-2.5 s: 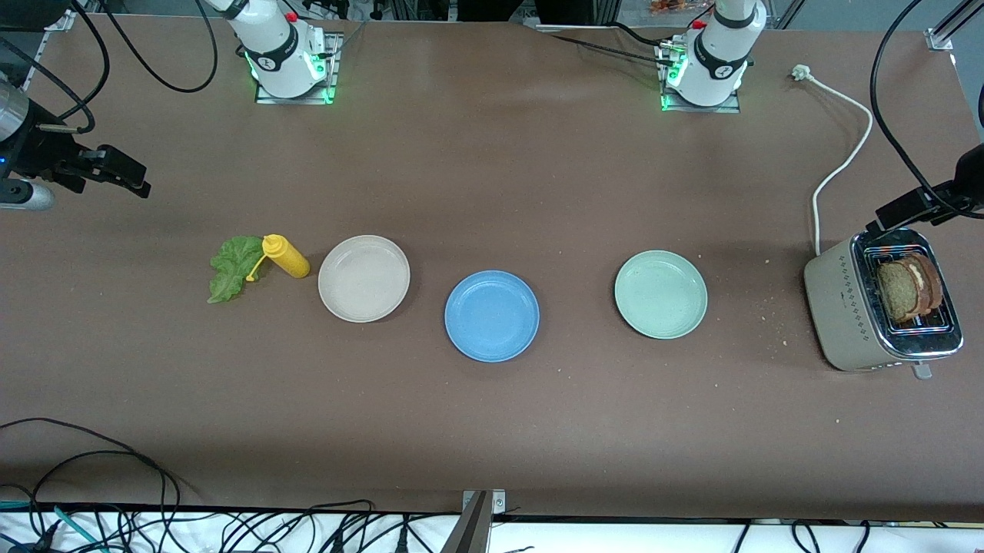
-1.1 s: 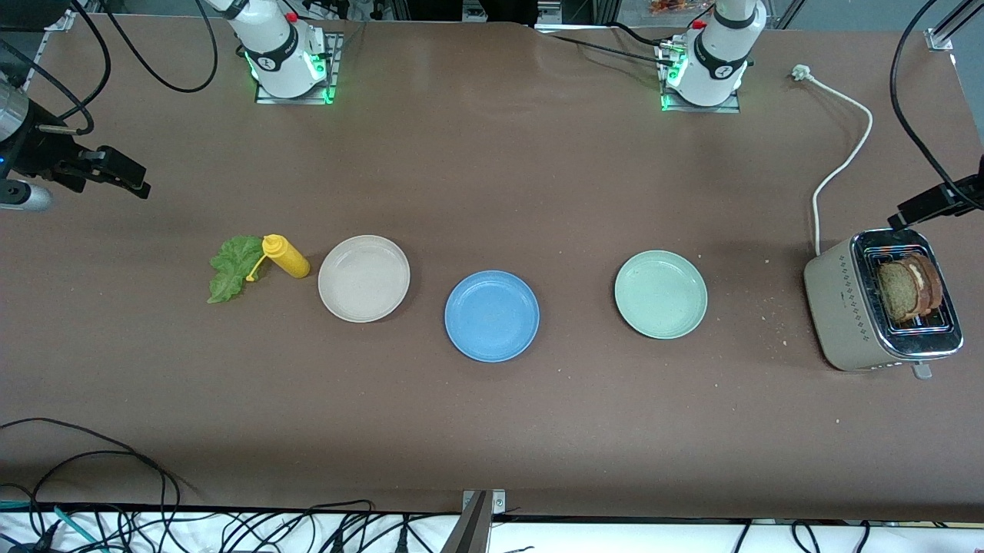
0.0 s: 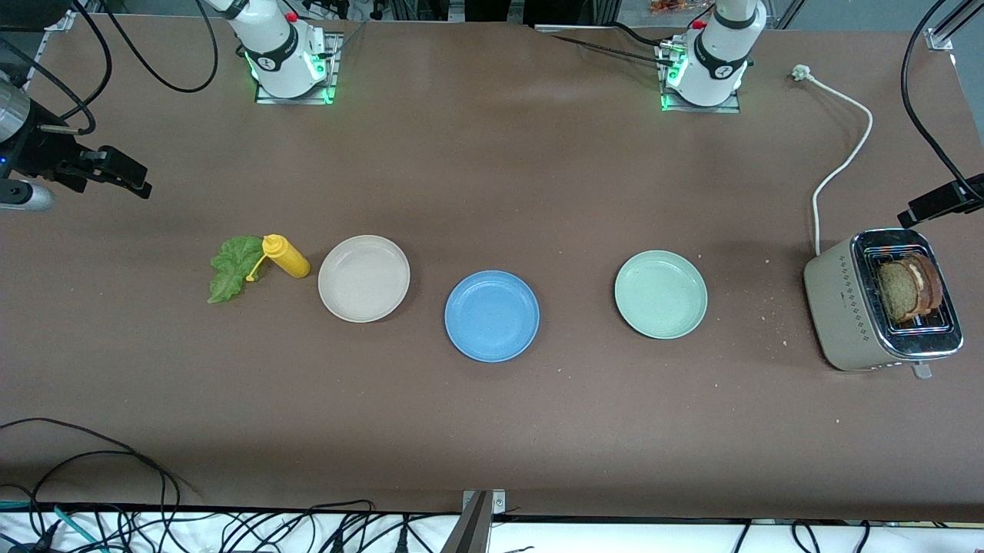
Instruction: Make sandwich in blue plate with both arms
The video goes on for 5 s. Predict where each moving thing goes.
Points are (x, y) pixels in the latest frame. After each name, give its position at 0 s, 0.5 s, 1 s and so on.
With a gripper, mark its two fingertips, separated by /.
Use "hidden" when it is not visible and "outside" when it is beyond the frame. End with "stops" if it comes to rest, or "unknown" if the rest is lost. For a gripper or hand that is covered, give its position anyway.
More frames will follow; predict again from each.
robot's left gripper: (902, 221)/(959, 207) (896, 221)/(953, 208) (894, 221)/(951, 208) (892, 221)/(948, 208) (892, 221)/(948, 208) (899, 220)/(955, 207) (927, 230)/outside (926, 260)/(981, 251) (900, 280)/(943, 273) (892, 281)/(931, 276) (889, 282)/(926, 277)

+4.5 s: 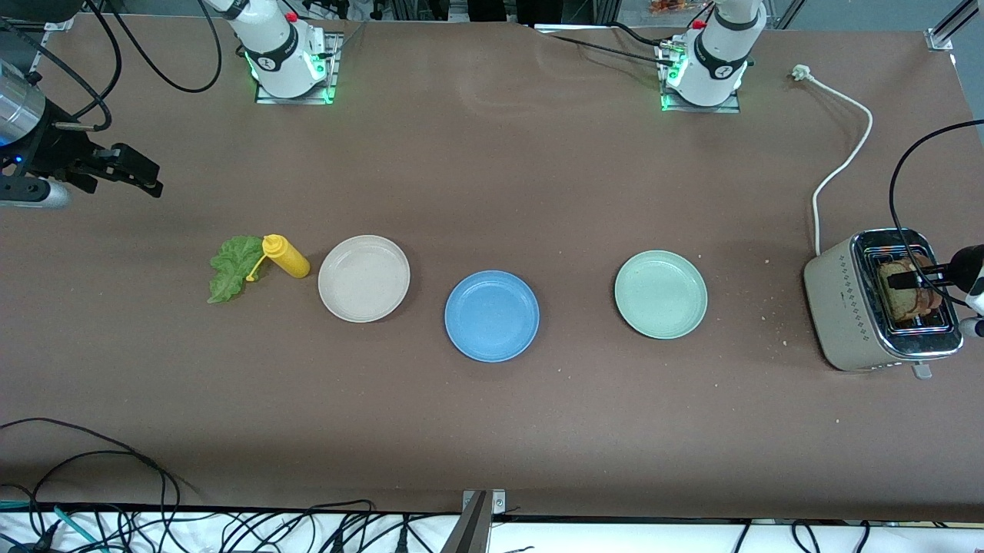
brown bread slice: (895, 290) (895, 290) (895, 290) (895, 290) (895, 290) (907, 289) (919, 288) (939, 267) (909, 233) (792, 235) (675, 260)
robot's left gripper: (892, 281)/(930, 276) (889, 282)/(926, 277) (891, 282)/(923, 277) (892, 282)/(921, 278) (892, 281)/(918, 278) (898, 281)/(904, 280) (920, 280)/(926, 280) (969, 242)/(975, 241) (930, 208)/(934, 207) (813, 210)/(817, 208) (676, 244)/(679, 241)

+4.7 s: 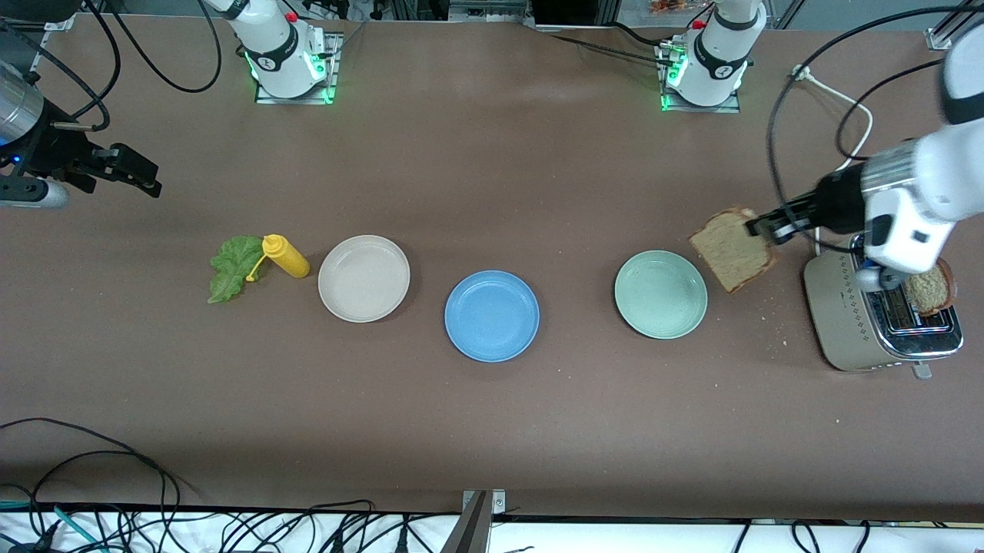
brown bread slice: (732, 249) (624, 269) (535, 276) (504, 283) (497, 294) (492, 306) (486, 314) (489, 319) stops
robot's left gripper: (748, 227)/(751, 224) (625, 247)/(627, 244) (531, 252)/(533, 250) (504, 258)/(506, 256) (497, 272)/(499, 271) (493, 281)/(495, 280) (487, 288)/(489, 287) (494, 295)/(496, 294) (499, 299)/(507, 293) (507, 300)/(529, 282) (537, 296)/(565, 273)

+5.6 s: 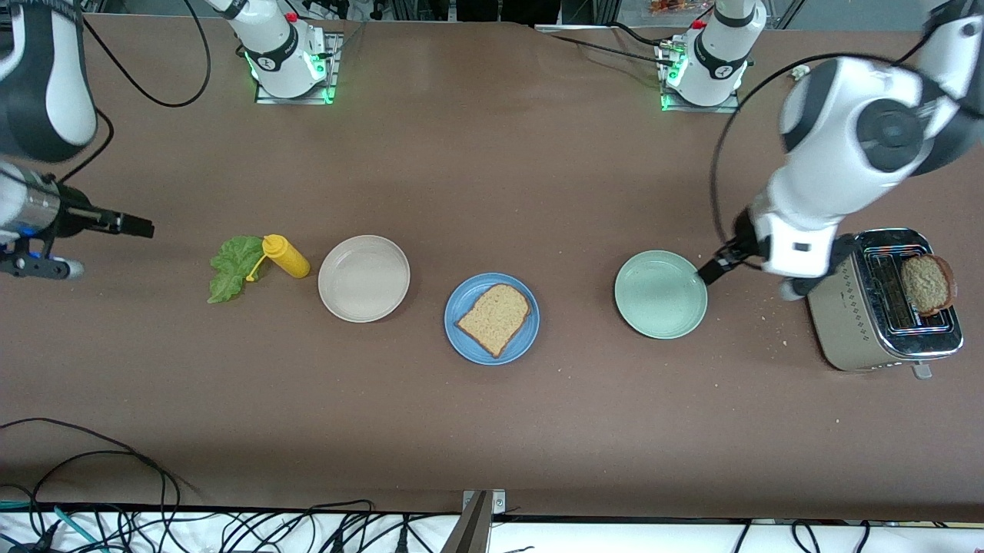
green lettuce leaf: (235, 266) (235, 266) (235, 266) (233, 264) (220, 260) (185, 241) (203, 236) (268, 244) (367, 273) (461, 302) (487, 311)
robot's left gripper: (700, 278)/(737, 247) (848, 254)/(895, 229) (939, 236)/outside (937, 247)/outside (921, 262)/(965, 251) (914, 267)/(954, 257) (920, 266)/(935, 262) (925, 265)/(931, 264) stops
robot's right gripper: (96, 222)/(149, 231) (152, 252)/(195, 259) (198, 256)/(234, 263) (214, 259)/(227, 261) (213, 261)/(217, 262) (170, 239)/(173, 239) (164, 228)/(168, 229) (253, 233)/(257, 233) (379, 261)/(382, 261) (462, 299)/(465, 300) (488, 308)/(492, 310)

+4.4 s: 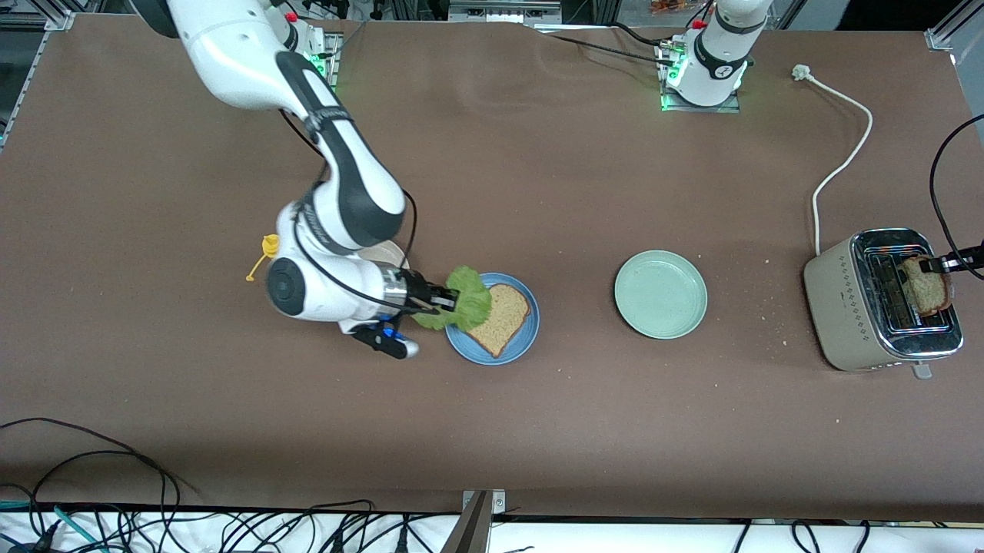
brown bread slice: (919, 286) (919, 286) (919, 286) (942, 291) (959, 280) (966, 257) (970, 232) (934, 233) (903, 237) (886, 241) (873, 244)
green lettuce leaf: (457, 301) (483, 309) (495, 313) stops
robot's left gripper: (924, 266)/(929, 265) (924, 266)/(928, 265) (925, 267)/(929, 266) (957, 270)/(961, 270) (982, 250)/outside outside outside (960, 196)/(966, 195) (914, 202)/(919, 200) (899, 205)/(905, 203) (883, 212)/(888, 210)
robot's right gripper: (453, 295)/(456, 296) (486, 308)/(489, 309) (476, 308)/(496, 315) (413, 297)/(456, 305) (305, 261)/(357, 265) (202, 258)/(253, 254) (157, 256)/(201, 244) (155, 251)/(190, 229) (179, 259)/(201, 227) (203, 257)/(217, 222) (231, 260)/(236, 219)

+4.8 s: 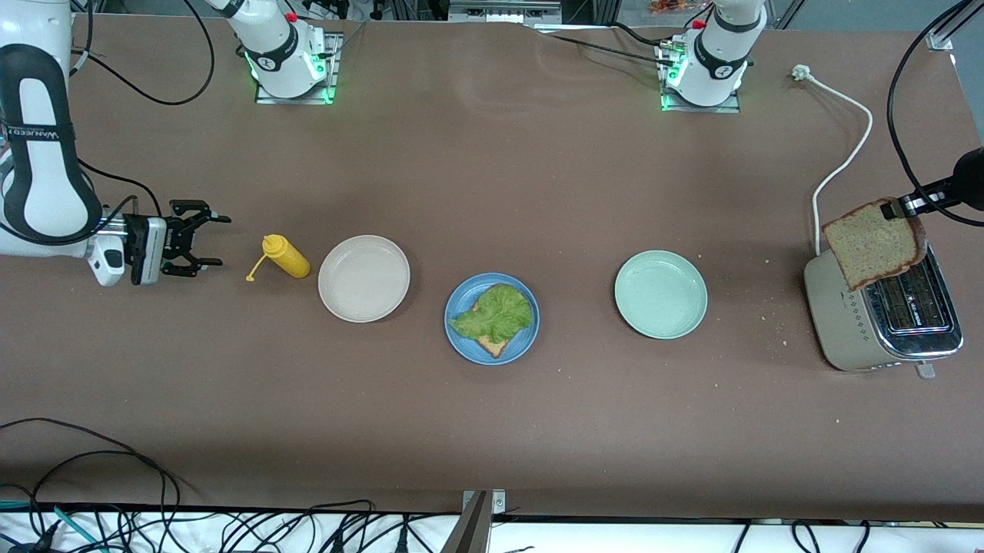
yellow mustard bottle: (284, 255) (284, 255) (284, 255) (284, 256) (284, 258) (283, 265) (280, 274) (360, 268) (383, 260) (394, 263) (389, 268)
robot's right gripper: (219, 260)/(228, 221) (248, 265)/(249, 223) (274, 269)/(274, 228) (284, 276)/(284, 235) (294, 267)/(294, 245) (282, 265)/(281, 258) (283, 274)/(283, 269) (356, 267)/(357, 265) (400, 264)/(401, 262) (404, 270)/(404, 268) (401, 275)/(401, 273)

